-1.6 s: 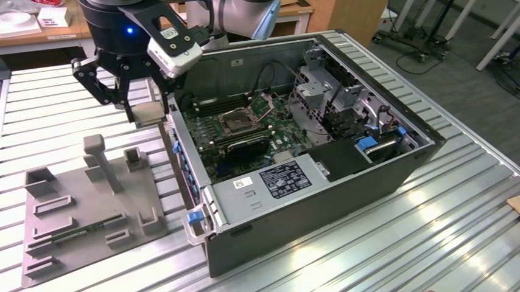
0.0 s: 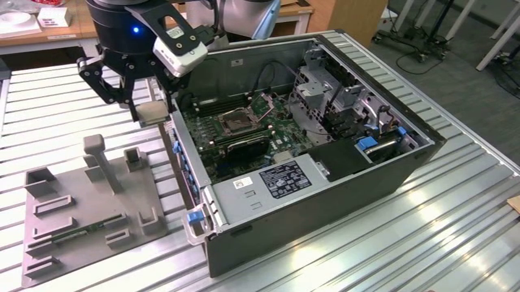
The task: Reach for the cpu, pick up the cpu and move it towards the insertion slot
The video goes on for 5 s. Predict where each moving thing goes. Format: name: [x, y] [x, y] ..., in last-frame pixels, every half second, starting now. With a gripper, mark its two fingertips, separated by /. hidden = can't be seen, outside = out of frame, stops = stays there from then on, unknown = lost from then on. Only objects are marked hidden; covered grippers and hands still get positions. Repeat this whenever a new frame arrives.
square silver CPU chip: [153, 113] [157, 112] [160, 111] [164, 110] [168, 109] [172, 108] [176, 107] [179, 106] [183, 105] stops
gripper: [172, 122]/[144, 130] [175, 121]/[147, 129] [178, 120]/[150, 128] [182, 119]/[155, 127] [186, 118]/[159, 126] [189, 117]/[162, 125] [192, 116]/[166, 124] [196, 115]/[170, 123] stops

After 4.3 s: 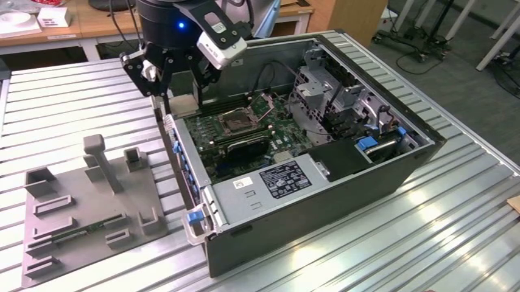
square silver CPU chip: [184, 105] [184, 105] [185, 105] [187, 105] [190, 104] [191, 104] [192, 103] [193, 103] [194, 103] stops
gripper: [200, 115]/[174, 122] [200, 114]/[174, 122] [201, 114]/[175, 122] [203, 113]/[178, 121] [206, 113]/[180, 120] [207, 113]/[181, 120] [208, 112]/[182, 120] [208, 112]/[183, 119] [209, 112]/[184, 119] stops

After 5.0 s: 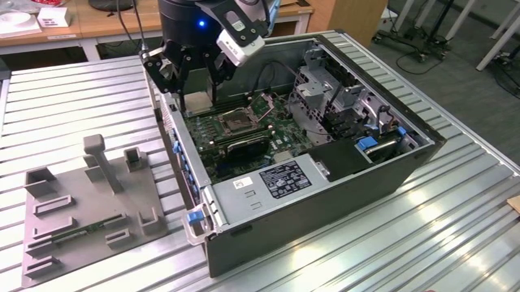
square silver CPU chip: [198, 102] [198, 102] [201, 102] [205, 101] [205, 101] [205, 101] [207, 101] [210, 100] [212, 99] stops
gripper: [212, 111]/[187, 118] [213, 111]/[187, 118] [214, 111]/[189, 118] [219, 109]/[194, 116] [219, 109]/[194, 116] [219, 109]/[194, 116] [220, 109]/[196, 116] [223, 108]/[199, 115] [226, 108]/[201, 115] stops

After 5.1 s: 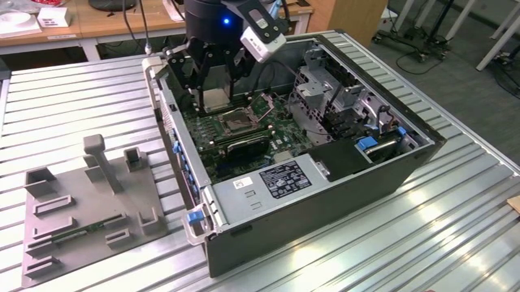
square silver CPU chip: [215, 99] [216, 98] [220, 98] [224, 97] [231, 96] [238, 95] [245, 94] [249, 93] [251, 93] stops
gripper: [228, 107]/[205, 114] [229, 107]/[205, 114] [232, 106]/[208, 113] [236, 105]/[213, 112] [242, 104]/[219, 110] [248, 102]/[226, 108] [254, 100]/[232, 107] [260, 99]/[239, 105] stops

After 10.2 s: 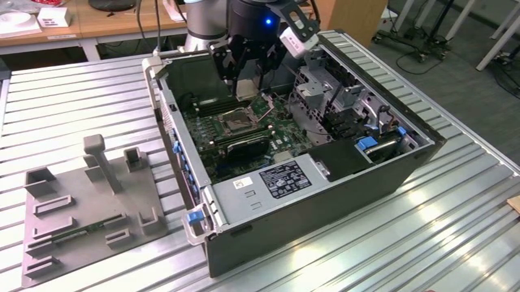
square silver CPU chip: [247, 89] [247, 89] [246, 89] [245, 88] [243, 87] [241, 85] [239, 84] [237, 83] [234, 80] [232, 78] [231, 75]
gripper: [256, 95]/[235, 101] [256, 95]/[235, 101] [255, 95]/[235, 101] [255, 94]/[234, 100] [253, 93]/[233, 99] [251, 92]/[231, 97] [248, 89]/[228, 94] [246, 86]/[226, 91] [243, 84]/[224, 89] [242, 82]/[222, 87] [240, 79]/[220, 84]

